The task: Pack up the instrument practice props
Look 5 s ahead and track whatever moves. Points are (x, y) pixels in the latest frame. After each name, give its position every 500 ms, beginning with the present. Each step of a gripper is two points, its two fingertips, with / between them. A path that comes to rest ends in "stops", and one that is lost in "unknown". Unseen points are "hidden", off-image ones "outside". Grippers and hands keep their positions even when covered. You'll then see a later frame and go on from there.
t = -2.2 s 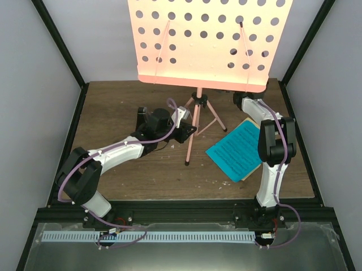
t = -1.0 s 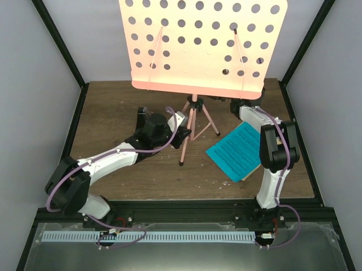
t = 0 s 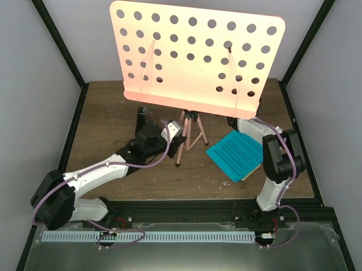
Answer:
pink music stand: (195, 79) (192, 81) (191, 81) (191, 81) (191, 78) (196, 77) (199, 81) (202, 82) (203, 81) (202, 90) (201, 99)
robot's left gripper: (184, 135)/(186, 137) (185, 139)/(187, 141) (185, 139)/(187, 141) (185, 139)/(187, 141) (185, 138)/(186, 140) (187, 137)/(188, 139) (181, 131)/(190, 143) (182, 125)/(196, 138) (187, 124)/(201, 135) (191, 129)/(198, 135) (178, 147)/(184, 152)
robot's right gripper: (190, 104)/(189, 100) (191, 110)/(188, 104) (191, 104)/(185, 95) (189, 105)/(183, 97) (185, 108)/(182, 104) (187, 110)/(185, 107) (190, 119)/(188, 116) (187, 115)/(186, 112) (188, 112)/(188, 109) (191, 109)/(191, 107) (187, 117)/(188, 117)

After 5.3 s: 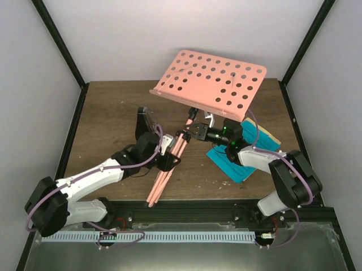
pink music stand: (201, 104) (199, 111) (197, 117) (181, 119) (181, 118) (184, 114) stops
robot's left gripper: (173, 156)/(180, 160) (173, 160)/(179, 163) (175, 161)/(181, 163) (169, 159)/(176, 159) (169, 157)/(176, 157) (169, 150)/(176, 152) (169, 150)/(176, 152) (169, 145)/(180, 148) (177, 129)/(191, 135) (112, 93)/(128, 90) (97, 136)/(111, 129)
robot's right gripper: (186, 126)/(187, 127) (186, 132)/(188, 133) (190, 132)/(195, 134) (201, 136)/(210, 139) (214, 132)/(226, 136) (223, 130)/(239, 133) (225, 131)/(240, 135) (225, 131)/(241, 135) (218, 123)/(237, 123) (257, 104)/(276, 109) (250, 131)/(269, 135)

